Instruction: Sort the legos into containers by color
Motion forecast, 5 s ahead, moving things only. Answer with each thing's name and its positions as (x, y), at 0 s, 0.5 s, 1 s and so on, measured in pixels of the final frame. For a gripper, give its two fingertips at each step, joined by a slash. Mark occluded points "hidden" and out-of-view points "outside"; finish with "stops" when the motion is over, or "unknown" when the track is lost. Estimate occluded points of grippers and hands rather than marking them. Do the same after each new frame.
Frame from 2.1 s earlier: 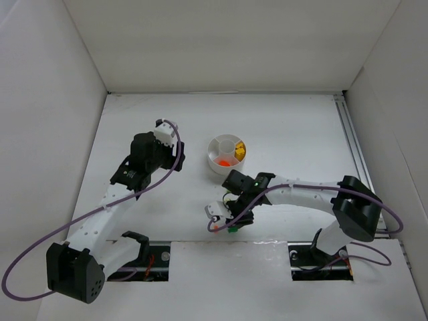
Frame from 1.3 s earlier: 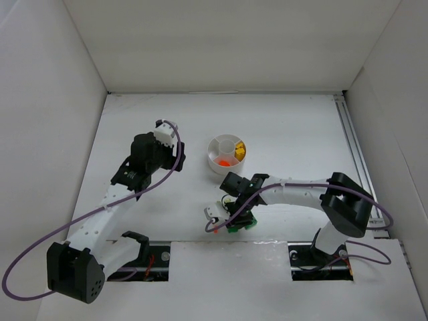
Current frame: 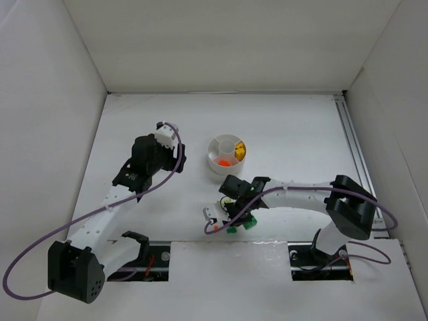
robot's left gripper: (168, 151)/(185, 157) (169, 151)/(186, 158) (169, 152)/(186, 159) (169, 153)/(186, 160) (168, 153)/(186, 160) (169, 154)/(186, 162) (178, 158)/(192, 170) (194, 184)/(193, 204) (214, 211)/(204, 222) (219, 219)/(211, 223) (219, 225)/(211, 227)
robot's right gripper: (236, 225)/(236, 224) (232, 194)/(231, 193) (227, 163)/(227, 162) (226, 157)/(226, 156) (226, 156)/(227, 152) (225, 157)/(226, 151) (227, 156)/(229, 149) (257, 145)/(261, 139) (274, 141)/(280, 136) (276, 143)/(282, 138) (279, 140)/(285, 136)

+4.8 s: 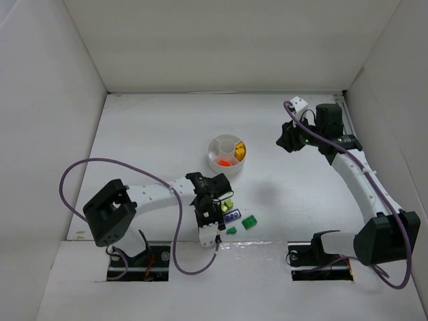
robot's left gripper: (219, 223)/(211, 225) (220, 227)/(212, 228) (219, 231)/(212, 232) (218, 232)/(214, 232) (233, 231)/(231, 232) (233, 185)/(233, 188) (229, 156)/(230, 158) (230, 154)/(230, 156) (230, 152)/(231, 157) (230, 151)/(231, 158) (218, 134)/(222, 141)
robot's right gripper: (277, 142)/(283, 137) (283, 138)/(289, 134) (285, 137)/(292, 133) (285, 137)/(291, 133) (284, 141)/(290, 137) (281, 138)/(288, 135) (280, 136)/(287, 133) (279, 136)/(287, 133) (279, 136)/(287, 133) (279, 136)/(287, 133) (271, 141)/(278, 137)

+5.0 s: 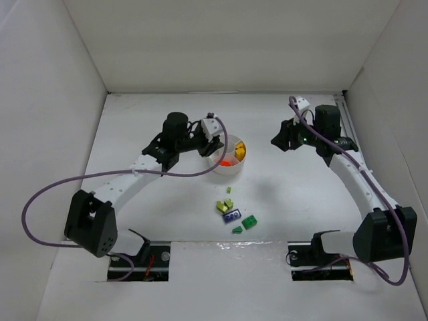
small orange lego: (226, 163) (226, 163) (226, 163) (226, 163) (226, 163) (228, 163) (233, 163) (236, 157) (238, 148) hidden hidden
robot's left gripper: (220, 136)/(223, 143) (203, 120)/(207, 124) (211, 110)/(215, 118) (218, 119)/(222, 130) (218, 120)/(224, 136) (217, 122)/(223, 139) (216, 126)/(222, 143) (215, 127)/(220, 144) (214, 129)/(219, 148) (209, 128)/(218, 144) (207, 130)/(216, 145)
robot's right gripper: (271, 141)/(279, 136) (263, 146)/(269, 141) (261, 146)/(267, 142) (261, 146)/(268, 141) (261, 146)/(268, 141) (261, 146)/(268, 141) (261, 146)/(268, 141) (261, 146)/(268, 141) (261, 147)/(268, 141) (253, 147)/(260, 143) (250, 146)/(256, 142)

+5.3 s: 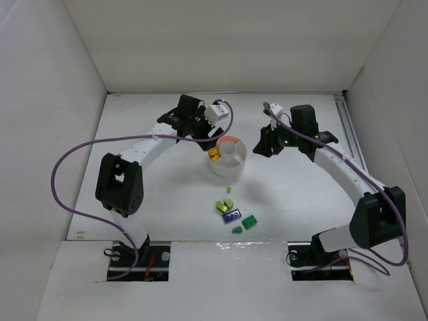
robot's left gripper: (205, 130)/(215, 145) (189, 125)/(207, 141) (172, 135)/(193, 150) (171, 140)/(192, 155) (171, 141)/(191, 155) (172, 140)/(192, 155) (172, 140)/(192, 155) (172, 140)/(192, 155) (174, 140)/(193, 155) (174, 140)/(194, 155) (177, 136)/(196, 152)
robot's right gripper: (253, 150)/(258, 145) (264, 192)/(263, 184) (260, 217)/(254, 201) (254, 224)/(247, 210) (252, 226)/(245, 212) (252, 226)/(246, 213) (250, 228)/(244, 215) (249, 228)/(243, 216) (248, 227)/(243, 217) (245, 224)/(242, 217) (248, 160)/(250, 154)

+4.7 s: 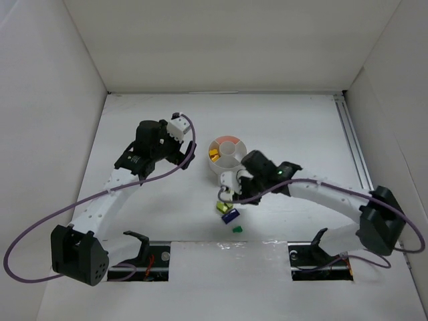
robot's left gripper: (175, 140)/(195, 156) (178, 137)/(197, 153) (178, 137)/(198, 153) (179, 138)/(198, 153) (179, 139)/(198, 154) (180, 138)/(199, 153) (179, 137)/(199, 152) (176, 139)/(196, 155) (170, 143)/(191, 158) (169, 146)/(190, 161) (168, 146)/(189, 160)
robot's right gripper: (241, 202)/(241, 194) (245, 152)/(248, 148) (240, 141)/(242, 137) (239, 141)/(241, 138) (238, 142)/(240, 140) (236, 143)/(239, 139) (244, 146)/(246, 140) (250, 217)/(247, 208) (248, 237)/(243, 227) (241, 240)/(235, 229) (238, 237)/(233, 228)

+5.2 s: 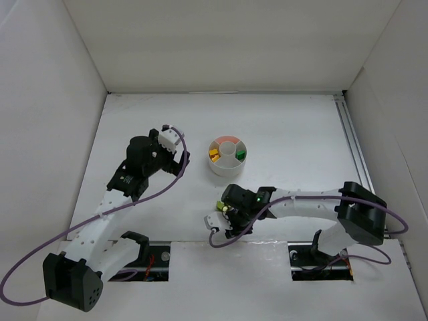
small dark green lego: hidden hidden hidden (245, 156) (243, 142) (241, 147) (240, 152) stops
robot's left gripper: (168, 145)/(189, 160) (168, 145)/(189, 160) (170, 144)/(191, 159) (173, 143)/(193, 157) (173, 142)/(194, 156) (173, 143)/(194, 157) (174, 142)/(194, 157) (201, 172)/(204, 191) (216, 194)/(213, 208) (220, 196)/(216, 207) (222, 202)/(217, 211)
robot's right gripper: (236, 236)/(232, 228) (234, 231)/(233, 229) (232, 205)/(232, 203) (245, 140)/(246, 139) (240, 136)/(241, 135) (239, 139)/(240, 139) (238, 139)/(243, 137) (271, 131)/(280, 126) (288, 143)/(298, 138) stops

